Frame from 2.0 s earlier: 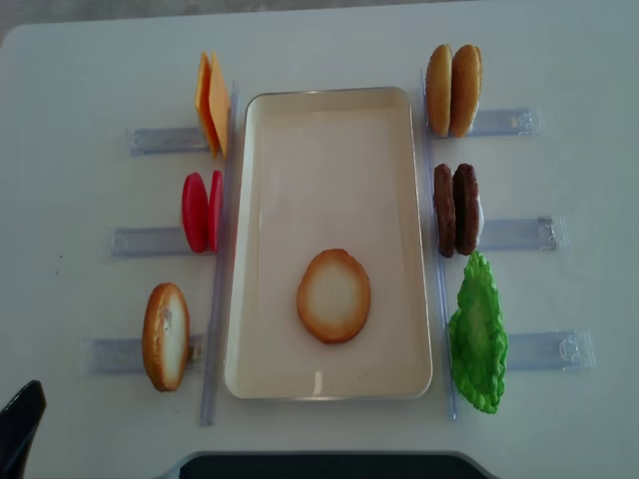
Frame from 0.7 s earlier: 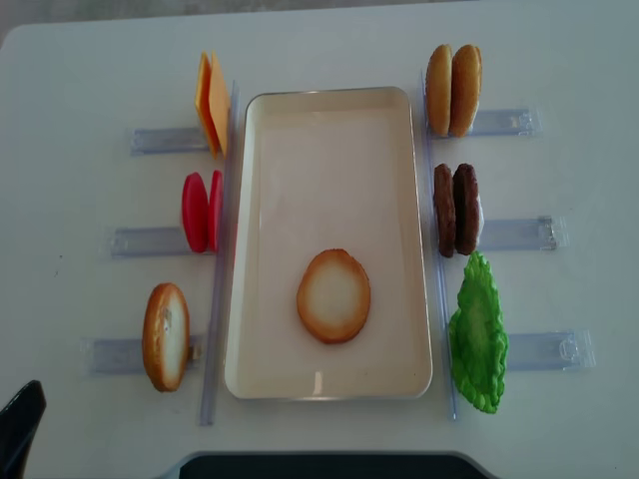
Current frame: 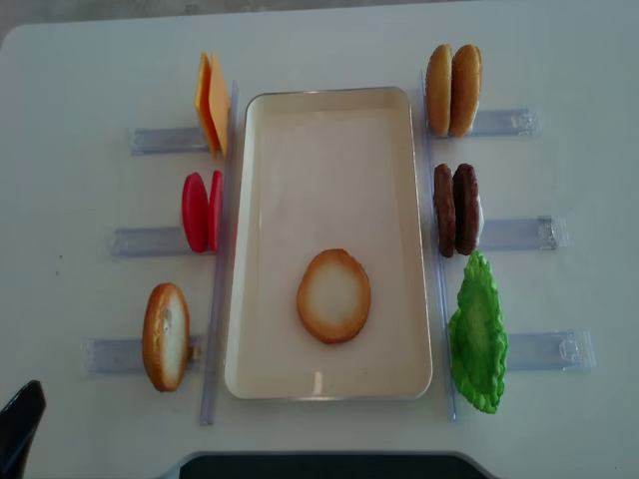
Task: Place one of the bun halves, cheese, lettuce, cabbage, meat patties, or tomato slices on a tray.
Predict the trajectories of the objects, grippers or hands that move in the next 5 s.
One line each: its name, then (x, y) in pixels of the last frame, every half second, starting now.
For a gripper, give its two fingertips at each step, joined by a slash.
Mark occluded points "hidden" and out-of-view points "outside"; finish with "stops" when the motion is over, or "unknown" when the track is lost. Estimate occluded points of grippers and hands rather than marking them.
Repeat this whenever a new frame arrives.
right gripper: outside outside outside outside outside (527, 317)/(551, 321) (501, 314)/(523, 320) (471, 322)/(488, 326) (462, 312)/(480, 317) (460, 316)/(477, 321) (458, 320)/(474, 324)

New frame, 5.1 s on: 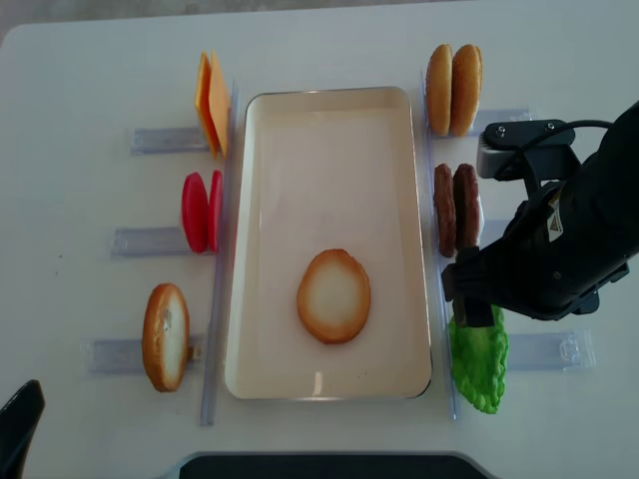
green lettuce leaf: (481, 319) (484, 320) (481, 321) (461, 302) (407, 255) (340, 228) (308, 261) (292, 290) (299, 292) (305, 294) (312, 284)
right gripper: (457, 321)/(473, 325) (471, 312)/(491, 318) (483, 316)/(493, 320) (462, 291)/(469, 295) (412, 241)/(418, 246) (347, 217)/(351, 223) (314, 249)/(316, 255) (298, 276)/(300, 282) (305, 278)/(307, 284) (312, 280)/(314, 286) (321, 269)/(323, 275)

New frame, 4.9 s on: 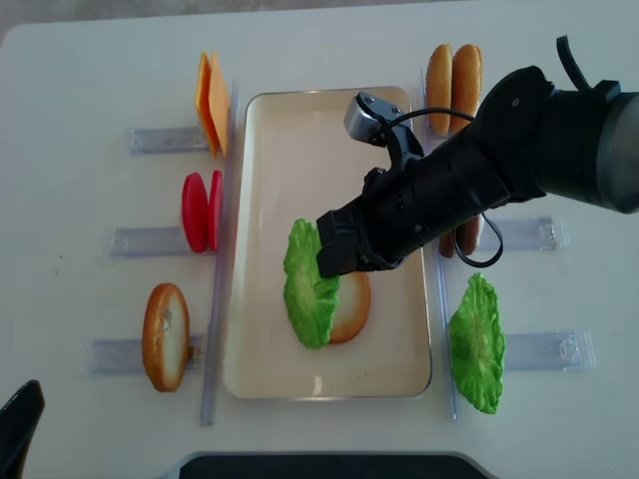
green lettuce leaf: (310, 284) (315, 284) (316, 289) (316, 298) (318, 298) (323, 286) (323, 276) (323, 276) (323, 279) (323, 281) (328, 283)
right gripper: (319, 269)/(321, 275) (326, 268)/(328, 274) (326, 273)/(329, 279) (326, 282)/(329, 288) (327, 280)/(330, 286) (335, 266)/(337, 272) (332, 257)/(334, 263) (332, 257)/(335, 263) (335, 260)/(337, 266) (335, 260)/(337, 266) (352, 254)/(343, 261)

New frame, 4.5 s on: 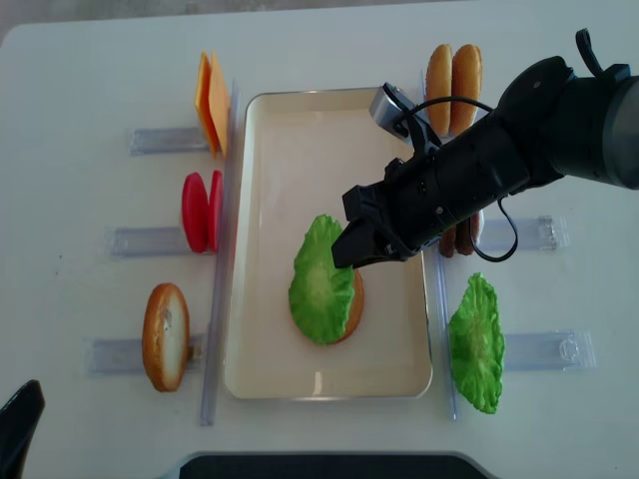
green lettuce leaf: (323, 280) (328, 283) (333, 286) (338, 289) stops
right gripper: (334, 260)/(336, 266) (351, 254)/(342, 261) (368, 247)/(348, 256) (385, 241)/(354, 251) (460, 177)/(433, 190) (538, 111)/(515, 127) (637, 62)/(618, 79) outside outside outside outside

